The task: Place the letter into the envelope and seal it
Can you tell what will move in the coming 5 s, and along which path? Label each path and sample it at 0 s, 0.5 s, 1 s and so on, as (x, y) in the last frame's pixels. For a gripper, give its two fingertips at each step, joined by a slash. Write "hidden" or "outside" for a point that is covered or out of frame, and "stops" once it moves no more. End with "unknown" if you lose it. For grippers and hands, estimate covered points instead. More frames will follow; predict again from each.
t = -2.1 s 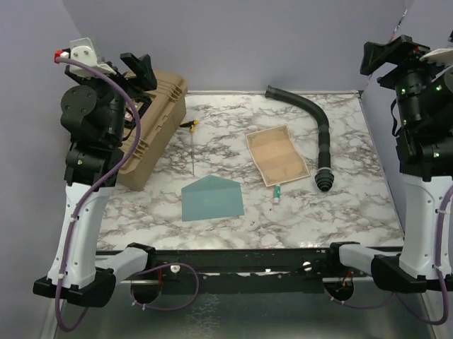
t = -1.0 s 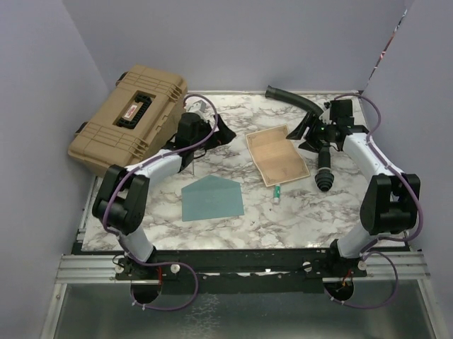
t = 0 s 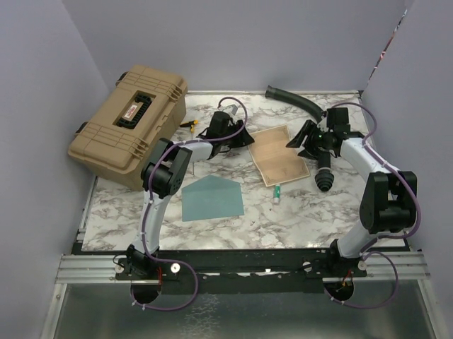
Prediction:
tan paper letter: (277, 155) (277, 149) (265, 117) (249, 100) (248, 103) (250, 110) (257, 108) stops
robot's left gripper: (247, 141)/(254, 140) (254, 136)/(254, 136) (253, 88)/(253, 88) (239, 71)/(239, 71) (233, 67)/(233, 67) (230, 72)/(227, 68) (221, 102)/(220, 98) (232, 112)/(232, 114) (233, 116)/(233, 116) (230, 109)/(230, 109) (233, 105)/(233, 105)
robot's right gripper: (288, 146)/(298, 153) (289, 145)/(299, 153) (290, 114)/(301, 124) (291, 83)/(302, 88) (281, 91)/(278, 88) (273, 90)/(273, 90) (273, 86)/(273, 86) (275, 82)/(275, 82) (275, 81)/(275, 81) (279, 96)/(277, 94) (278, 113)/(278, 108)

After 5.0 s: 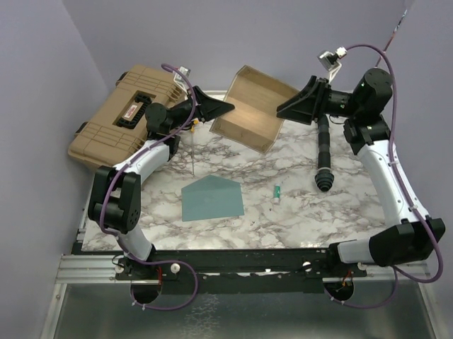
tan paper letter: (255, 108) (256, 101) (254, 86) (252, 89) (258, 93) (264, 97) (264, 102) (263, 106) (263, 107) (263, 105) (269, 98)
robot's left gripper: (233, 105)/(233, 105) (231, 94)/(231, 94) (228, 83)/(228, 83) (227, 76)/(227, 76) (236, 77)/(236, 77) (242, 91)/(242, 91) (242, 95)/(240, 94) (241, 95)/(241, 95) (240, 91)/(240, 91) (243, 94)/(240, 92) (246, 96)/(238, 94)
robot's right gripper: (278, 112)/(278, 108) (290, 100)/(299, 105) (286, 83)/(288, 82) (287, 88)/(287, 88) (293, 93)/(293, 93) (298, 82)/(298, 82) (297, 80)/(297, 80) (298, 88)/(298, 88) (296, 103)/(296, 103) (300, 87)/(300, 87) (300, 79)/(300, 79)

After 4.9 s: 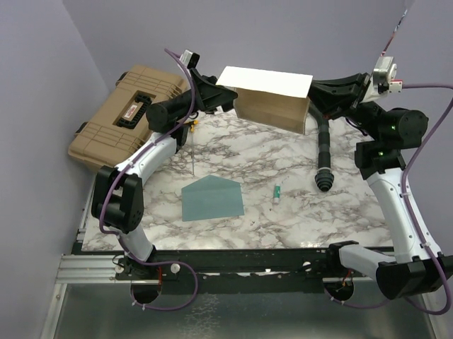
tan paper letter: (268, 98) (273, 97) (274, 96) (267, 108) (256, 120) (249, 126) (248, 130) (247, 131) (247, 129) (251, 118) (254, 106)
robot's left gripper: (247, 96)/(237, 93) (248, 99)/(245, 99) (252, 105)/(251, 105) (251, 104)/(251, 104) (245, 101)/(245, 101) (238, 99)/(238, 99) (239, 106)/(239, 106) (239, 107)/(239, 107) (237, 108)/(237, 108) (209, 108)/(218, 106) (227, 111)/(236, 105)
robot's right gripper: (301, 80)/(301, 80) (302, 70)/(302, 70) (303, 67)/(303, 67) (289, 96)/(290, 90) (287, 130)/(290, 105) (289, 135)/(293, 112) (268, 114)/(274, 112) (262, 124)/(262, 124) (260, 127)/(260, 127) (271, 114)/(271, 114) (267, 105)/(267, 105)

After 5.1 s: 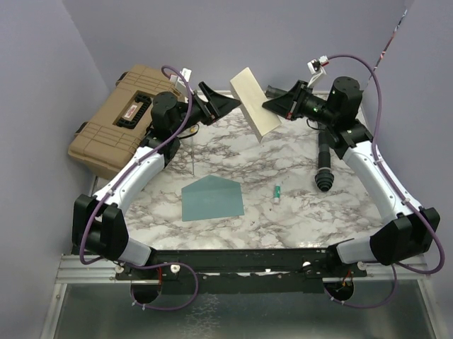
tan paper letter: (255, 104) (252, 104) (249, 105) (244, 109) (243, 111) (245, 113) (246, 116) (249, 118) (258, 130) (265, 148) (267, 150)
teal envelope: (212, 200) (212, 200) (212, 200) (212, 200) (212, 200) (212, 200) (212, 200) (212, 200) (212, 200) (212, 200) (223, 195)
robot's left gripper: (232, 107)/(240, 101) (241, 103)/(244, 98) (243, 106)/(246, 99) (244, 102)/(245, 97) (244, 100)/(244, 100) (246, 103)/(246, 103) (248, 106)/(248, 106) (248, 106)/(248, 106) (213, 143)/(228, 135) (187, 215)/(209, 206) (192, 216)/(214, 210)
robot's right gripper: (264, 104)/(264, 104) (260, 107)/(260, 107) (256, 106)/(256, 106) (252, 114)/(252, 114) (252, 116)/(252, 117) (256, 109)/(260, 110) (250, 118)/(250, 120) (248, 121)/(248, 121) (258, 134)/(258, 134) (265, 151)/(265, 151) (267, 153)/(267, 153)

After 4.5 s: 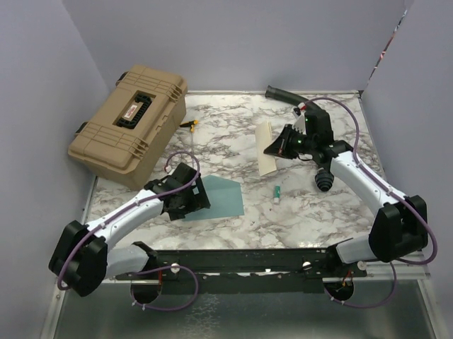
tan paper letter: (265, 148) (267, 150) (269, 152) (262, 164) (256, 176) (251, 185) (249, 182) (247, 176) stops
teal envelope: (212, 200) (223, 195) (234, 190) (240, 190) (241, 190) (241, 190) (240, 187) (238, 182) stops
robot's left gripper: (188, 215)/(209, 207) (192, 216)/(214, 210) (209, 189)/(230, 185) (218, 174)/(238, 170) (212, 184)/(230, 180) (212, 186)/(231, 183) (210, 183)/(229, 179) (207, 181)/(226, 177) (209, 183)/(227, 178) (209, 186)/(226, 180) (217, 189)/(230, 182)
robot's right gripper: (265, 151)/(265, 151) (267, 153)/(267, 153) (268, 154)/(268, 154) (268, 172)/(268, 172) (258, 180)/(258, 180) (255, 190)/(255, 190) (247, 186)/(247, 186) (248, 176)/(248, 176) stops

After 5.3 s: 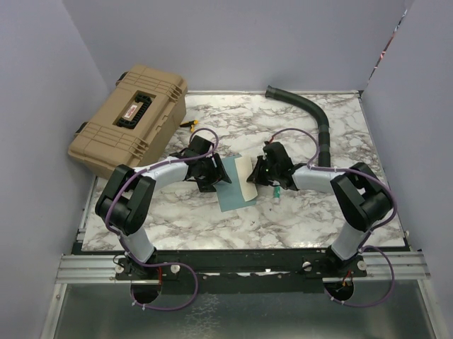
robot's left gripper: (219, 189)/(232, 182) (219, 190)/(232, 182) (220, 190)/(232, 182) (221, 189)/(232, 181) (221, 189)/(232, 181) (219, 187)/(231, 180) (214, 183)/(228, 177) (211, 174)/(226, 168) (213, 172)/(226, 167) stops
robot's right gripper: (248, 180)/(248, 180) (246, 181)/(246, 181) (247, 181)/(247, 181) (247, 183)/(247, 183) (242, 183)/(242, 183) (239, 178)/(247, 181) (245, 173)/(254, 175) (246, 161)/(253, 162) (247, 166)/(248, 166) (245, 165)/(246, 166) (246, 160)/(249, 161)

